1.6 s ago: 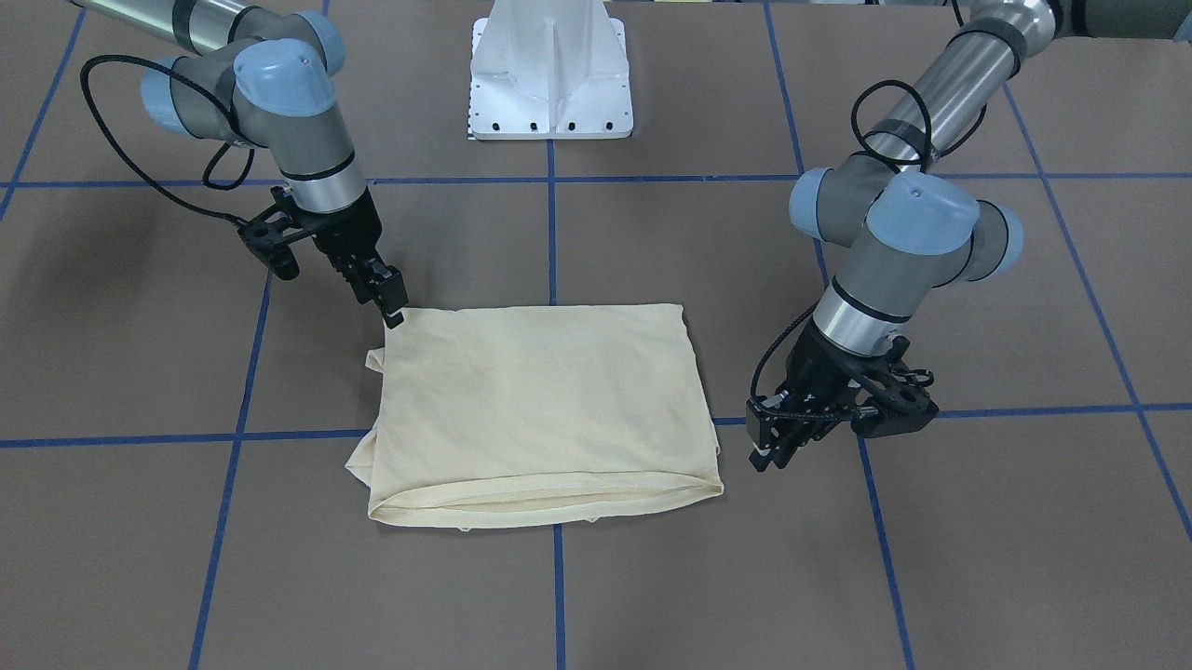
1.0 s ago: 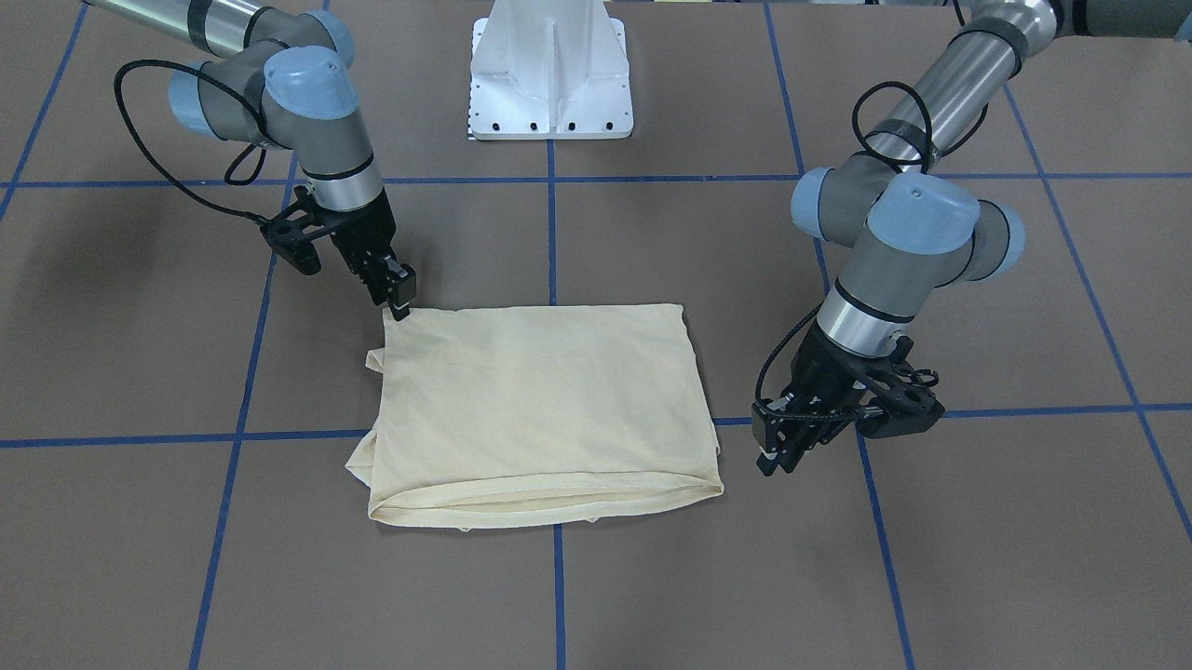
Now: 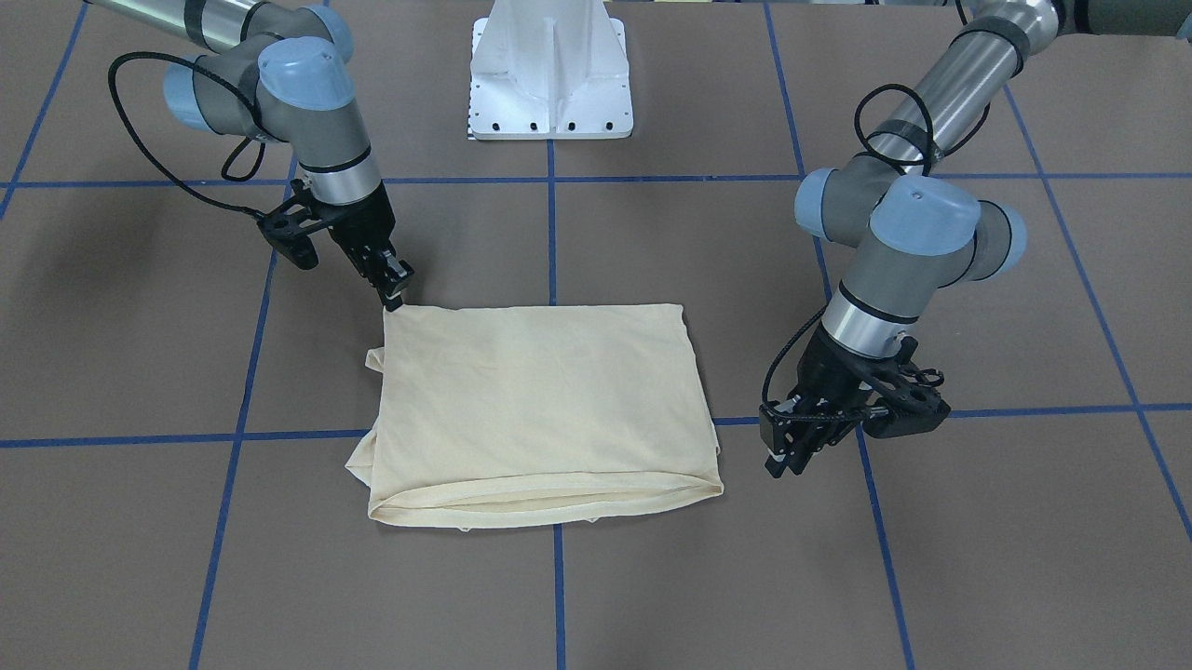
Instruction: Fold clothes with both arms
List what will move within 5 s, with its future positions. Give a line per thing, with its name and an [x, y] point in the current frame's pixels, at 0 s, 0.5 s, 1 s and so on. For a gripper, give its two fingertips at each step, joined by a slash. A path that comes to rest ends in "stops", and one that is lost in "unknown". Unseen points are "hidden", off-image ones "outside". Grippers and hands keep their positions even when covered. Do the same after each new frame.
cream folded shirt: [540, 413] [504, 355] [475, 304] [462, 266] [462, 266] [462, 266] [462, 266] [470, 269] [507, 283] [533, 305] [557, 328]
robot's left gripper: [790, 470]/[771, 473] [783, 464]/[764, 466] [765, 440]/[746, 441] [749, 362]/[725, 361] [657, 275]/[632, 276] [627, 250]/[603, 251] [628, 257]/[605, 259] [619, 266]/[609, 267] [636, 294]/[636, 294] [684, 411]/[683, 411] [717, 488]/[691, 488]
robot's right gripper: [386, 298]/[385, 298] [394, 194]/[393, 194] [422, 107]/[415, 104] [430, 122]/[390, 109] [410, 212]/[372, 192] [414, 262]/[374, 240] [411, 269]/[372, 246] [409, 272]/[370, 249] [406, 275]/[367, 251] [413, 274]/[374, 250] [468, 256]/[429, 233]

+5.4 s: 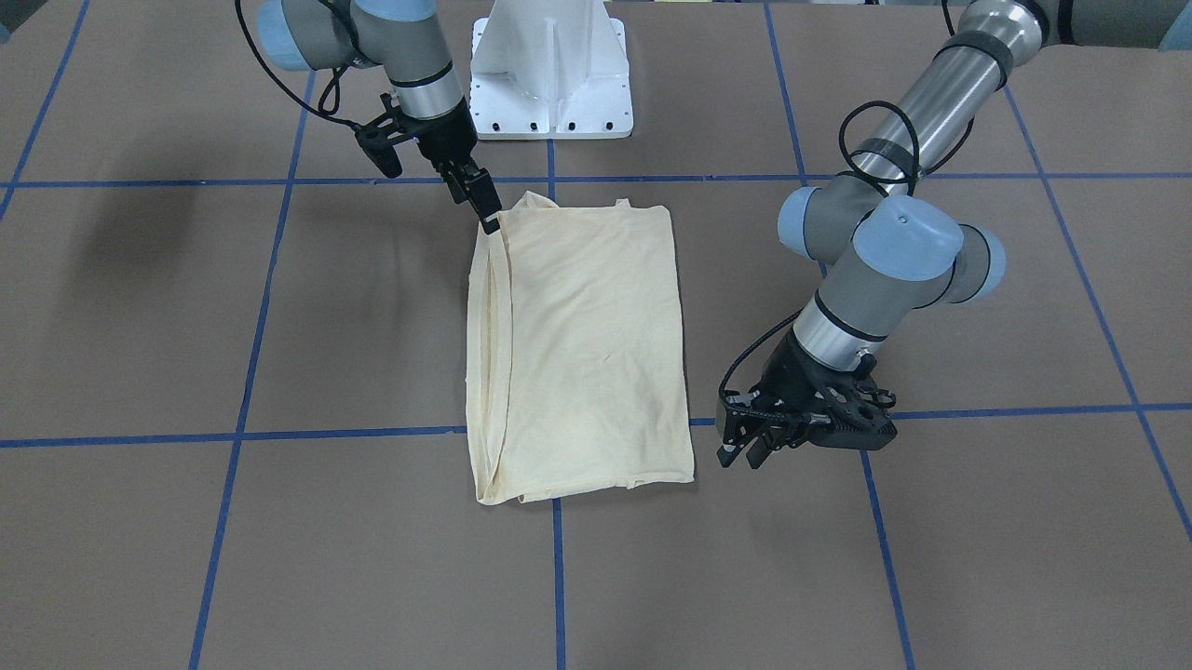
robot's left gripper: [747, 466]/[720, 465] [756, 449]/[729, 447] [756, 447]/[729, 445] [755, 446]/[728, 444] [753, 446]/[726, 444] [748, 442]/[720, 439] [718, 341]/[696, 339] [661, 236]/[639, 237] [651, 185]/[617, 192] [646, 189]/[618, 200] [644, 194]/[620, 204]
robot's right gripper: [496, 232]/[470, 203] [526, 240]/[507, 206] [529, 238]/[510, 204] [528, 235]/[510, 203] [521, 230]/[515, 218] [509, 215]/[508, 214] [495, 207]/[494, 206] stops

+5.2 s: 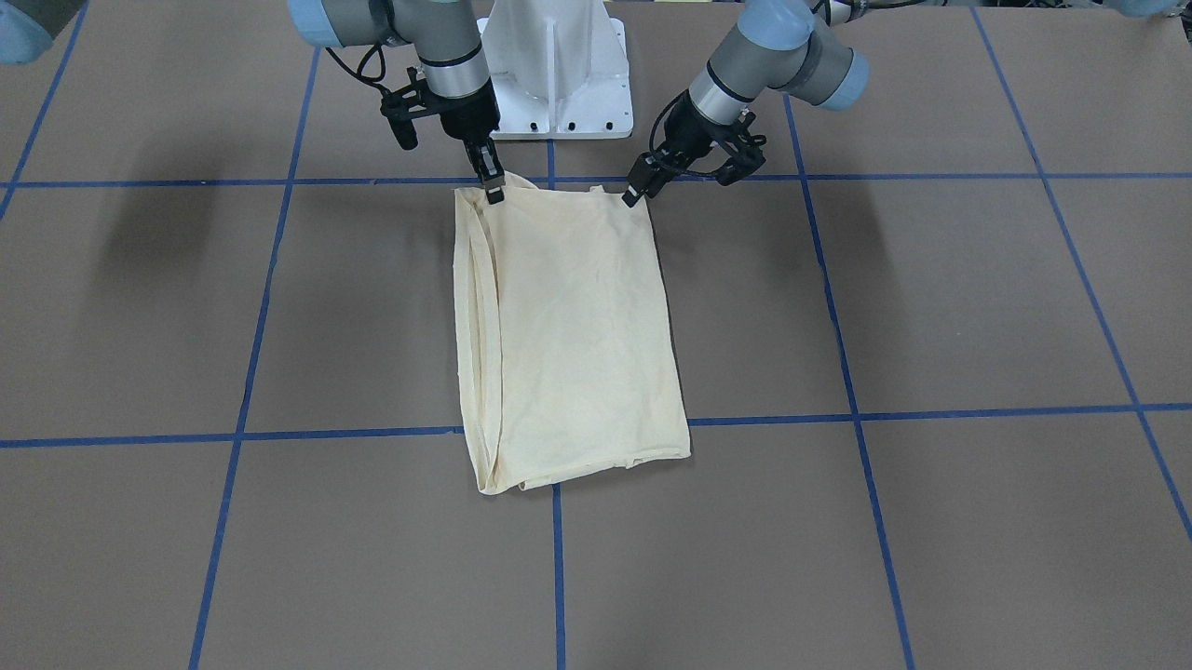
cream folded shirt: [568, 335] [568, 335] [568, 335] [567, 333] [564, 326] [561, 297] [563, 320] [566, 353] [565, 372] stops
robot's left gripper: [643, 196]/[621, 205] [637, 196]/[622, 203] [637, 196]/[626, 202] [631, 198]/[629, 199] [625, 176]/[625, 176] [625, 130]/[625, 130] [652, 223]/[652, 223] [675, 325]/[674, 325] [684, 375]/[683, 375] [719, 435]/[708, 441] [765, 452]/[740, 462]
robot's right gripper: [496, 202]/[495, 201] [496, 202]/[495, 201] [497, 202]/[496, 200] [497, 201]/[496, 199] [489, 192]/[488, 191] [477, 172]/[477, 170] [475, 272]/[474, 270] [490, 359]/[489, 356] [498, 424]/[497, 422] [502, 514]/[476, 482] [398, 578]/[350, 521]

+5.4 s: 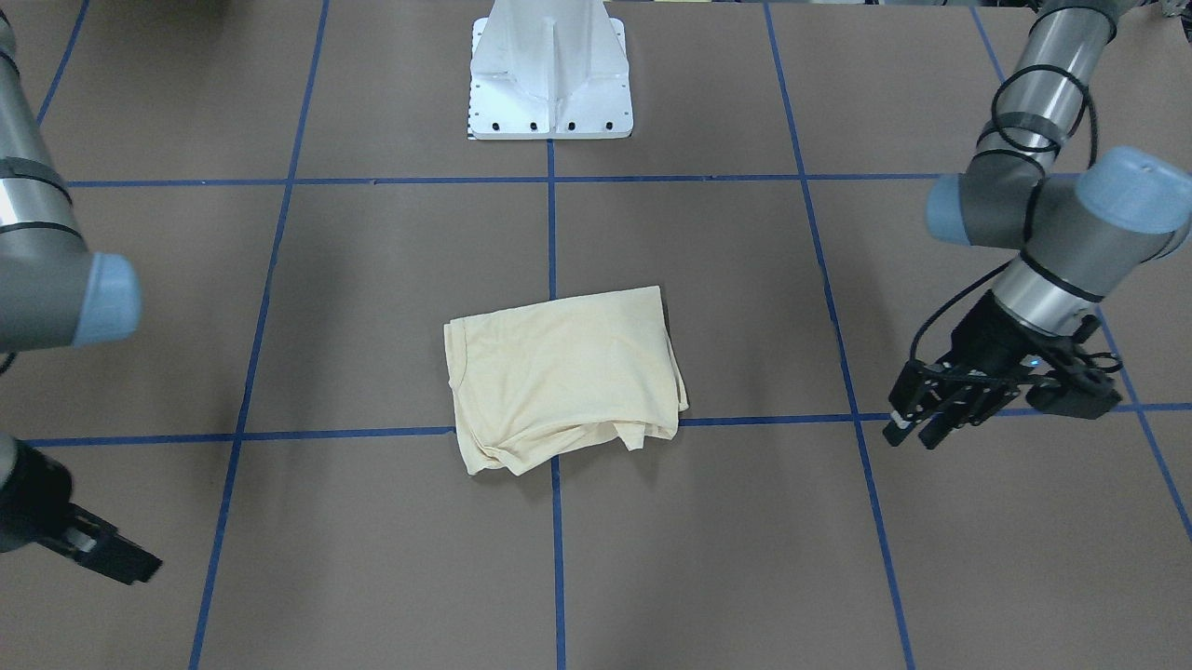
robot's left gripper: [888, 446]/[857, 445] [1131, 407]/[1090, 393] outside outside outside outside outside stops
robot's right gripper: [160, 572]/[97, 532] outside outside outside outside outside outside outside outside outside outside

